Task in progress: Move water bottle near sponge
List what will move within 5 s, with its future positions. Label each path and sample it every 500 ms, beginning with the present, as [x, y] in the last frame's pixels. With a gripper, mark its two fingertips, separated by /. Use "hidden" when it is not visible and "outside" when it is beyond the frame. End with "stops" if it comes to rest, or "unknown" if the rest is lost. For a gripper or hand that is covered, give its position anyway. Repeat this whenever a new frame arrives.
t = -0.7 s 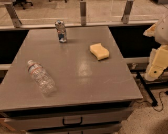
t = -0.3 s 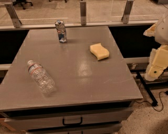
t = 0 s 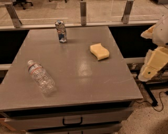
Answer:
robot gripper with yellow fingers: [141, 35]/[140, 80] [129, 52]/[124, 95] [121, 58]/[110, 100] [116, 60]/[100, 101] [113, 61]/[95, 101] [109, 69]/[81, 106] [106, 72]/[73, 107] [99, 71]/[66, 105] [87, 69]/[53, 103] [75, 67]/[40, 101] [67, 66]/[31, 100]

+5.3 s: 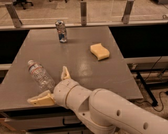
clear plastic water bottle: [41, 77] [41, 76] [40, 74] [54, 64] [67, 55] [77, 52] [82, 54] [85, 56] [85, 60] stops
robot gripper with yellow fingers: [64, 66]/[28, 101] [57, 68]/[30, 93] [50, 72]/[34, 86] [62, 64]/[48, 76] [75, 57]/[61, 65] [85, 55]/[70, 62] [90, 57]/[75, 63] [94, 57]/[74, 66] [99, 56]/[67, 69] [103, 53]/[65, 70] [116, 50]/[75, 68]

